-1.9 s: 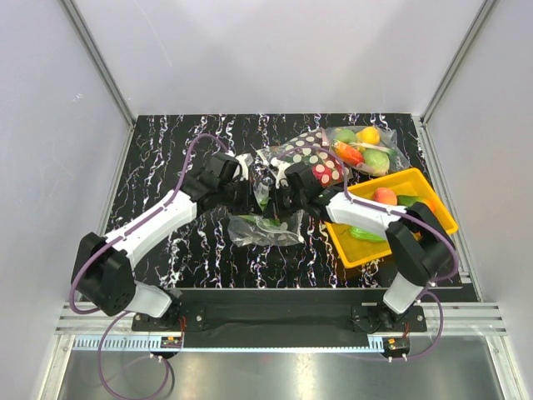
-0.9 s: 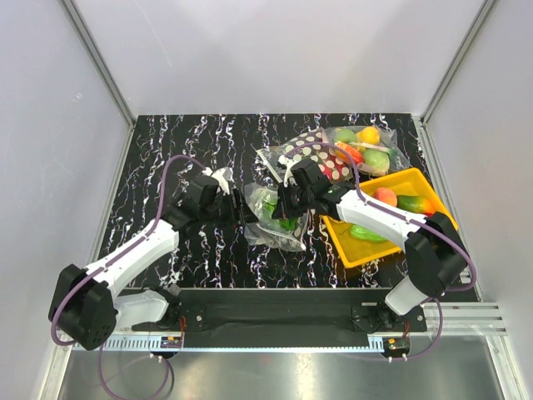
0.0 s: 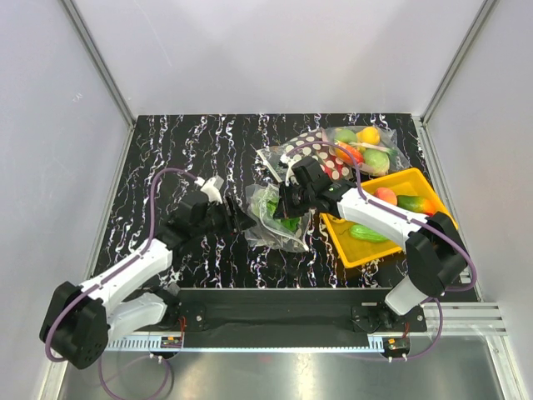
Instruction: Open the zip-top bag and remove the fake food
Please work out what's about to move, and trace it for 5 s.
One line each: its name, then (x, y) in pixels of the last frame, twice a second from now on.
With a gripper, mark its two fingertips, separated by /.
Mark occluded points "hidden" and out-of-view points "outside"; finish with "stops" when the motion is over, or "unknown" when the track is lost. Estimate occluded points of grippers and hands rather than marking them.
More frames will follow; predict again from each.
clear polka-dot zip-top bag: (277, 218) (275, 220) (272, 220) (273, 214) (269, 210) (265, 199) stops
green toy lettuce: (278, 212) (279, 213) (278, 214) (280, 218) (273, 217) (267, 209) stops
grey toy fish: (275, 233) (274, 233) (271, 233) (270, 228) (264, 227) hidden hidden hidden hidden hidden hidden
robot's left gripper: (244, 225)/(255, 222) (259, 217)/(264, 215) (258, 221)/(258, 221) (246, 216)/(246, 216) (248, 208)/(252, 207) (232, 196)/(246, 194) (238, 188)/(253, 187) (250, 179)/(264, 179) (250, 177)/(264, 177) (255, 181)/(266, 182) (265, 184)/(268, 184)
robot's right gripper: (275, 216)/(275, 216) (275, 217)/(275, 217) (277, 211)/(277, 211) (283, 217)/(283, 217) (272, 219)/(272, 219) (266, 208)/(266, 208) stops

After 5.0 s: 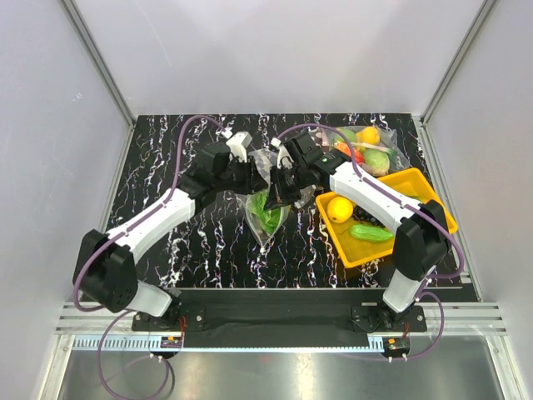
clear polka-dot zip-top bag: (265, 198) (264, 206) (263, 215) (267, 230) (285, 221) (294, 217) (292, 216) (295, 213) (307, 206) (311, 207) (312, 208)
green toy lettuce: (266, 210) (265, 212) (263, 212) (267, 209) (278, 182) (281, 162) (320, 145) (372, 157) (406, 196) (406, 210) (404, 209)
grey toy fish: hidden hidden hidden (267, 248) (291, 230) (299, 223) (300, 221) (302, 218) (305, 217) stops
robot's left gripper: (263, 184)/(267, 185) (271, 181)/(273, 181) (268, 185)/(271, 185) (261, 195)/(264, 195) (258, 194)/(261, 195) (261, 197)/(264, 197) (258, 205)/(260, 205) (248, 196)/(250, 196) (247, 195)/(250, 196) (270, 179)/(282, 176) (293, 174)/(307, 167)
robot's right gripper: (266, 209)/(266, 209) (257, 209)/(257, 209) (252, 205)/(252, 205) (270, 191)/(270, 191) (288, 169)/(288, 169) (286, 160)/(286, 160) (314, 135)/(314, 135) (378, 141)/(378, 141) (408, 181)/(408, 181) (402, 204)/(402, 204) (397, 211)/(397, 211)

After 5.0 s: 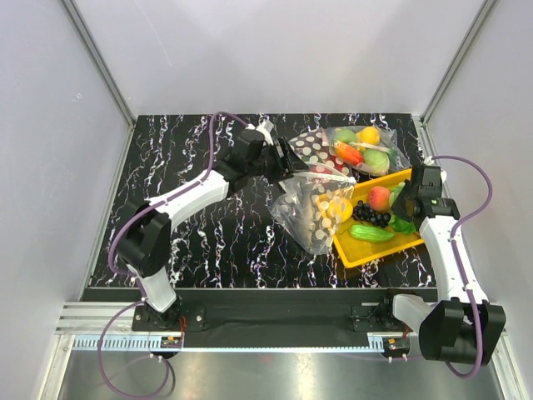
clear polka-dot zip-top bag: (312, 208) (314, 208) (313, 209) (315, 208) (317, 211) (318, 215) (312, 219) (301, 228) (301, 229) (299, 232) (297, 234)
grey toy fish: (306, 217) (306, 217) (306, 217) (307, 217) (309, 219) (309, 222) (304, 227) (291, 233) (290, 235) (288, 238) (290, 240)
robot's left gripper: (293, 175)/(308, 168) (300, 186)/(315, 177) (297, 182)/(313, 170) (307, 181)/(311, 177) (314, 189)/(314, 189) (313, 185)/(313, 185) (312, 189)/(312, 189) (301, 200)/(306, 200) (258, 200)/(280, 201) (253, 232)/(275, 229) (275, 236)/(275, 236)
robot's right gripper: (397, 210)/(397, 210) (393, 203)/(406, 210) (383, 186)/(405, 194) (374, 183)/(395, 190) (370, 164)/(389, 168) (331, 171)/(337, 170) (323, 207)/(328, 207) (308, 212)/(314, 212) (302, 213)/(310, 213) (292, 221)/(302, 222) (290, 225)/(304, 227)

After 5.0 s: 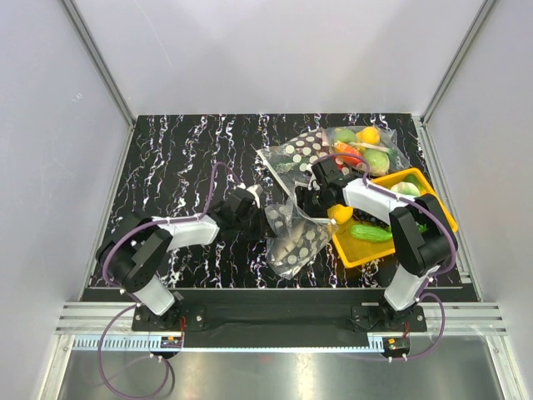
robot's left gripper: (274, 236)/(275, 236) (279, 236)/(279, 236) (275, 236)/(275, 236) (265, 229)/(265, 229) (265, 235)/(265, 235) (266, 236)/(266, 236) (267, 237)/(267, 237) (265, 235)/(265, 235) (267, 231)/(267, 231) (265, 233)/(265, 233) (263, 236)/(263, 236)
robot's right gripper: (290, 224)/(304, 227) (289, 231)/(303, 233) (297, 231)/(297, 231) (303, 208)/(303, 208) (294, 219)/(302, 220) (287, 230)/(302, 232) (289, 232)/(289, 232) (294, 220)/(294, 220) (301, 210)/(301, 210) (303, 219)/(303, 219) (301, 217)/(305, 219)

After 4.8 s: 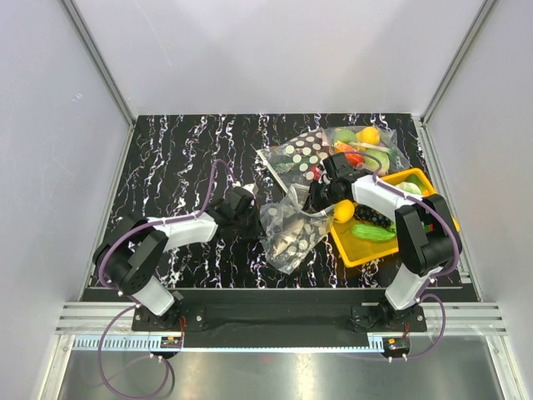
clear polka-dot zip-top bag: (295, 228) (294, 231) (294, 230) (296, 222) (299, 219) (300, 220) (299, 224) (285, 219) (256, 209) (239, 208) (236, 210)
grey toy fish: (290, 233) (289, 234) (291, 231) (295, 219) (297, 208) (300, 195) (314, 176) (341, 166) (354, 194) (350, 221) (357, 222)
robot's left gripper: (265, 234)/(265, 234) (263, 237)/(263, 237) (262, 237)/(262, 237) (263, 236)/(263, 236) (268, 235)/(268, 235) (269, 237)/(269, 237) (266, 238)/(266, 238) (252, 235)/(252, 235) (220, 226)/(220, 226) (205, 227)/(205, 227) (202, 231)/(202, 231)
robot's right gripper: (300, 217)/(304, 219) (304, 218)/(304, 218) (305, 216)/(305, 216) (304, 197)/(304, 197) (299, 187)/(299, 187) (298, 183)/(298, 183) (323, 155)/(323, 155) (364, 134)/(364, 134) (362, 188)/(362, 188) (360, 213)/(360, 213) (372, 202)/(372, 202)

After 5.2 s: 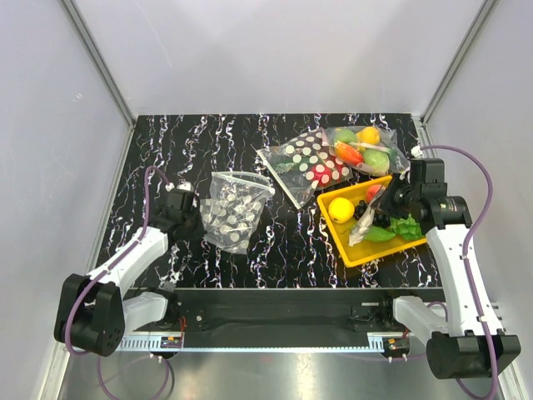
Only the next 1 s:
grey toy fish: (366, 218) (364, 234) (357, 229)
robot's right gripper: (374, 205)/(374, 205) (369, 224)/(369, 224) (356, 210)/(379, 221)

